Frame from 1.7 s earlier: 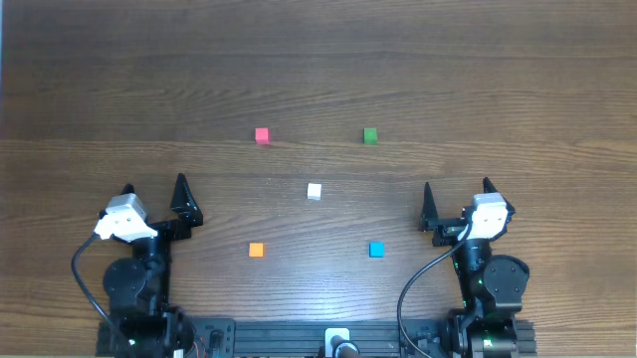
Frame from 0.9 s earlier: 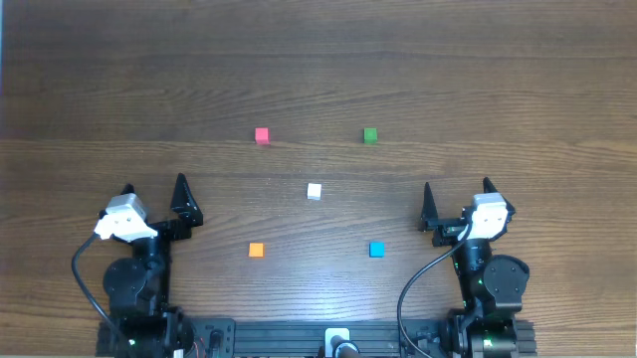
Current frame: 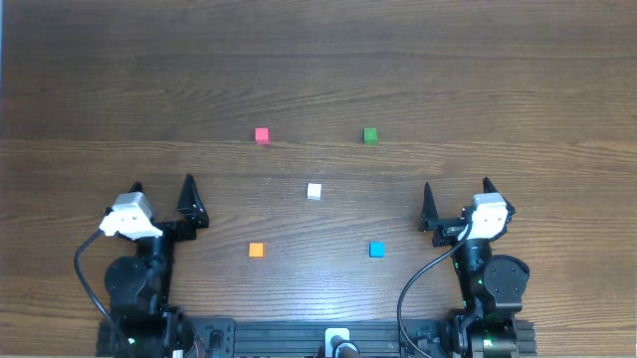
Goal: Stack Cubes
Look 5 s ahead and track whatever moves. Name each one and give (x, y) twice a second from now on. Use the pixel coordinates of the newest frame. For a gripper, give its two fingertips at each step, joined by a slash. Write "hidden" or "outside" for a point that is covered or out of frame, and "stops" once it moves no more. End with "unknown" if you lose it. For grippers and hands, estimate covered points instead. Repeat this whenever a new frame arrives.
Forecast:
robot's left gripper: (143, 183)/(191, 177) (187, 109)/(237, 106) (238, 109)/(283, 104) (243, 133)/(282, 128) (251, 137)/(285, 137) (255, 137)/(275, 137) (257, 137)/(269, 136) (276, 147)/(286, 146) (319, 175)/(330, 175) (315, 183)/(325, 182) (314, 184)/(324, 184)

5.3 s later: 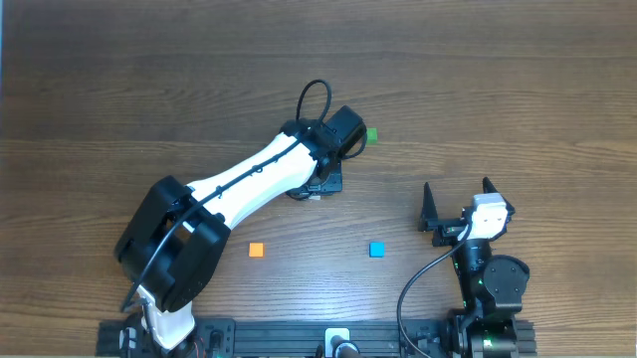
robot's left gripper: (309, 186)/(320, 186) (310, 186)/(320, 186) (311, 187)/(321, 186) (297, 188)/(336, 186) (294, 167)/(343, 161) (245, 232)/(291, 228) (243, 246)/(283, 243) (253, 251)/(272, 250) (257, 251)/(268, 250) (281, 207)/(292, 206) (310, 177)/(321, 176)

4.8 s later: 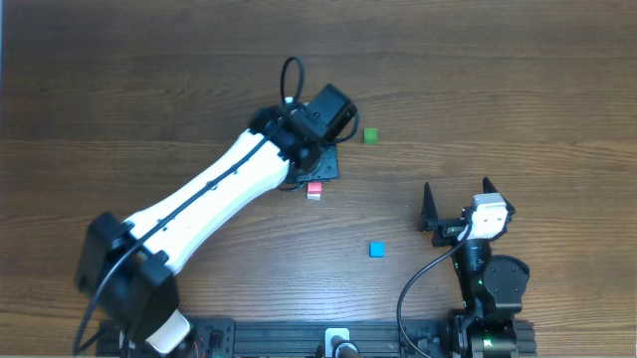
robot's left gripper: (308, 170)/(319, 169) (310, 179)/(321, 178) (312, 183)/(323, 182) (312, 186)/(322, 185) (312, 185)/(323, 185) (312, 185)/(322, 184) (311, 185)/(322, 184) (309, 185)/(324, 184) (299, 178)/(342, 174) (236, 120)/(289, 102) (132, 133)/(184, 124)

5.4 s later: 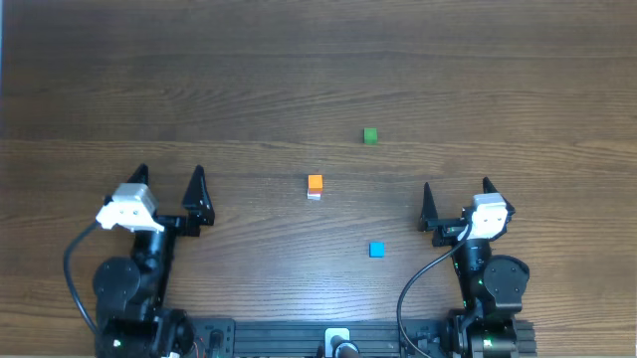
robot's left gripper: (148, 166)/(199, 167) (151, 175)/(205, 179) (161, 178)/(213, 184) stops
robot's right gripper: (428, 185)/(482, 180) (428, 185)/(482, 180) (428, 185)/(482, 180) (428, 185)/(482, 180) (425, 185)/(477, 180) (411, 147)/(461, 136) (366, 114)/(412, 115) (353, 133)/(397, 132) (355, 136)/(394, 135) (360, 137)/(375, 136) (363, 137)/(370, 137)

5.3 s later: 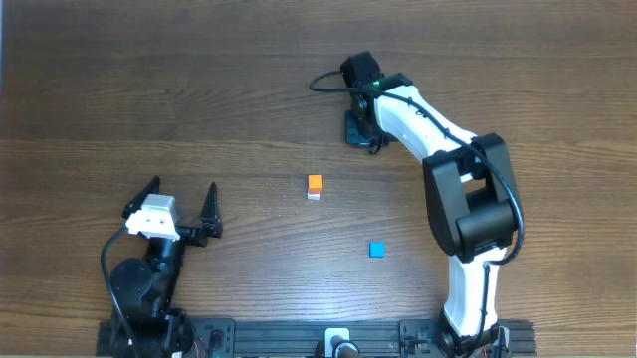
robot's right gripper: (364, 139)/(371, 138) (332, 150)/(340, 149) (314, 176)/(323, 176) (313, 179)/(321, 178) (310, 178)/(317, 178) (304, 179)/(322, 178) (293, 183)/(340, 180) (349, 229)/(402, 224) (356, 248)/(401, 245) (353, 251)/(393, 249) (356, 251)/(388, 251)

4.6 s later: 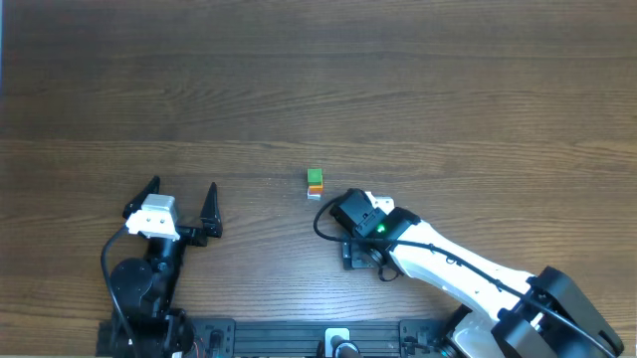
robot's right gripper: (354, 253)/(393, 252) (357, 251)/(386, 251) (365, 251)/(379, 250) (370, 250)/(377, 250) (355, 210)/(363, 210) (312, 177)/(320, 177) (307, 174)/(315, 174) (311, 172)/(319, 172) (311, 173)/(319, 172) (301, 173)/(329, 172) (293, 165)/(342, 162)

